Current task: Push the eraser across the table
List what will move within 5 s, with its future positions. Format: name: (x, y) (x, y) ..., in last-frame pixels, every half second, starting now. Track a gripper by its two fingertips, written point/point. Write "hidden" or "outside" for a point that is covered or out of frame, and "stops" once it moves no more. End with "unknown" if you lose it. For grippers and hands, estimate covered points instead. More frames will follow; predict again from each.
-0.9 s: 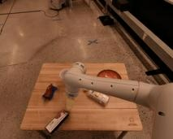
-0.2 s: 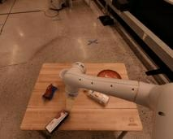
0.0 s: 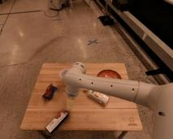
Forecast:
black eraser with white label: (57, 122) (57, 122) (57, 122) (57, 122) (57, 122) (57, 122) (57, 122) (57, 123) (55, 125) (54, 126) (52, 127)
robot's right gripper: (72, 91)/(69, 109) (72, 91)/(69, 109) (72, 91)/(69, 109) (70, 92)/(68, 111) (70, 96)/(69, 110) (70, 104)/(70, 107) (69, 108)/(69, 109) (68, 112)/(68, 114) (68, 116)/(67, 117) (68, 118)/(68, 119) (66, 121)/(66, 122)

